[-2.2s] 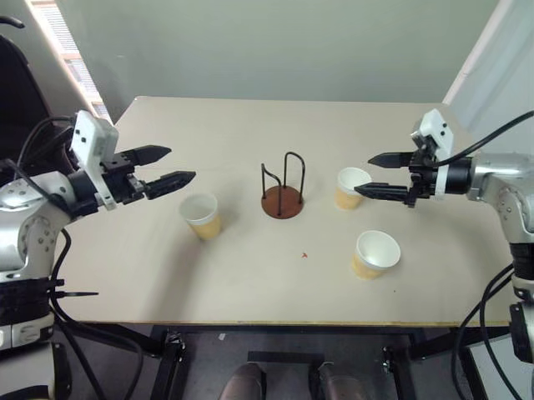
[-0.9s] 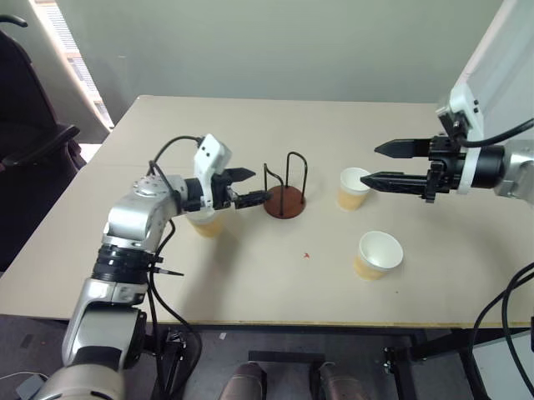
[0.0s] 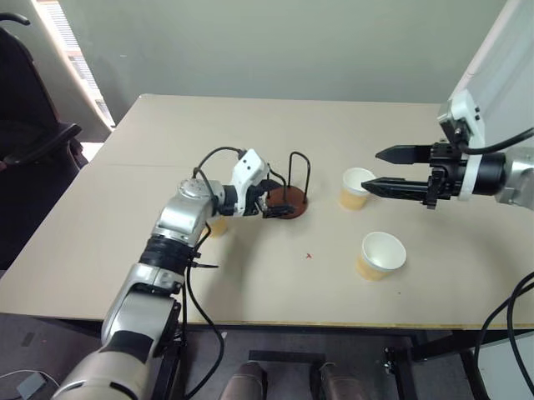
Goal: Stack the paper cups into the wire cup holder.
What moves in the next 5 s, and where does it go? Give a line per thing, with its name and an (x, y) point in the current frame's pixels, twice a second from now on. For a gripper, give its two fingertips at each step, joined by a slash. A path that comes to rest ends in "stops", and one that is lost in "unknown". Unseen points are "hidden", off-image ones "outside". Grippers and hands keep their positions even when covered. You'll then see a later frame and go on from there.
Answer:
wire cup holder with wooden base: (287, 190) (283, 197) (285, 208) (306, 228) (314, 238) (313, 238) (310, 238) (309, 238) (308, 238) stops
yellow and white paper cup: (357, 188) (358, 189) (360, 189) (360, 189) (360, 189) (359, 189) (355, 188) (356, 183) (357, 177) (347, 168) (324, 185)
yellow and white paper cup: (209, 214) (209, 215) (209, 216) (208, 216) (207, 216) (206, 216) (203, 217) (202, 218) (201, 219) stops
left gripper: (283, 185)/(296, 209) (290, 193)/(297, 207) (300, 207)/(300, 211) (320, 230)/(318, 236) (317, 244)/(310, 263) (299, 223)/(291, 260) (270, 183)/(268, 223) (255, 183)/(255, 222) (247, 186)/(248, 224) (245, 191)/(245, 229) (251, 196)/(249, 234)
right gripper: (375, 156)/(360, 184) (380, 169)/(368, 200) (385, 181)/(376, 217) (380, 191)/(375, 231) (377, 190)/(372, 229) (375, 178)/(368, 216) (366, 167)/(357, 198) (364, 171)/(356, 195) (364, 173)/(357, 188) (356, 171)/(349, 183) (335, 190)/(330, 202)

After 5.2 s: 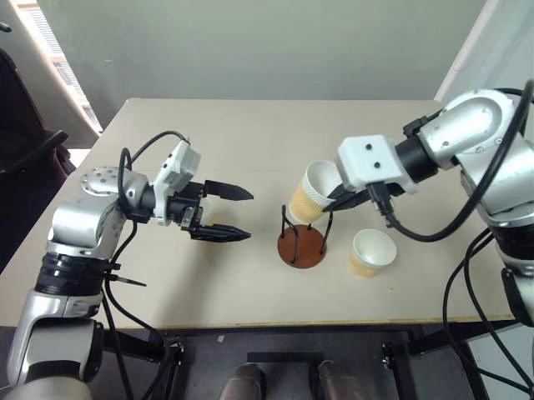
yellow and white paper cup: (315, 192) (309, 220) (306, 230) stops
yellow and white paper cup: (196, 218) (196, 218) (196, 218) (196, 218) (195, 218) (193, 220) (193, 220) (193, 220) (196, 217) (213, 201) (284, 166)
left gripper: (254, 198)/(251, 236) (254, 196)/(253, 234) (233, 199)/(234, 237) (215, 199)/(219, 236) (209, 202)/(213, 238) (205, 195)/(210, 225) (195, 203)/(197, 235) (192, 214)/(193, 245) (200, 217)/(203, 237) (217, 210)/(220, 219) (283, 179)/(287, 186)
right gripper: (327, 198)/(322, 210) (312, 196)/(318, 223) (308, 178)/(314, 212) (307, 168)/(310, 202) (311, 163)/(313, 199) (314, 162)/(315, 199) (315, 168)/(319, 203) (315, 168)/(320, 203) (318, 169)/(323, 204) (334, 171)/(337, 205) (360, 169)/(359, 199)

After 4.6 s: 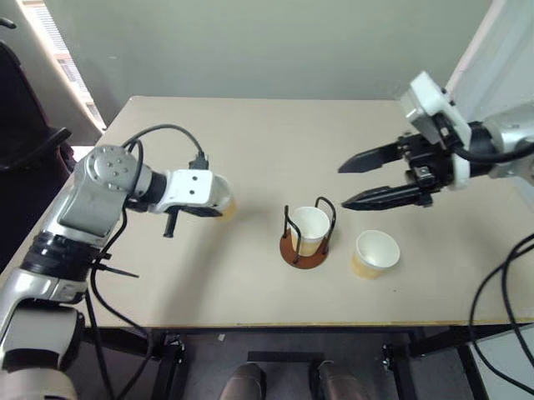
yellow and white paper cup: (216, 198) (301, 158) (312, 187) (319, 201) (320, 212) (320, 227) stops
yellow and white paper cup: (375, 254) (372, 253) (378, 255) (384, 257) (385, 258) (385, 258) (385, 258) (383, 257) (404, 176) (372, 193) (341, 209)
left gripper: (220, 208)/(223, 215) (299, 172)/(303, 179) (308, 193)/(313, 204) (314, 206)/(318, 218) (319, 211)/(316, 229) (340, 186)/(321, 227) (289, 165)/(280, 205) (274, 173)/(271, 212) (249, 194)/(244, 231) (247, 195)/(243, 233) (246, 196)/(241, 234)
right gripper: (337, 172)/(340, 205) (366, 168)/(364, 198) (381, 164)/(375, 194) (388, 171)/(382, 203) (404, 178)/(396, 210) (406, 192)/(397, 225) (382, 244)/(380, 277) (375, 260)/(370, 276) (406, 183)/(395, 195) (366, 178)/(361, 198) (326, 173)/(327, 202)

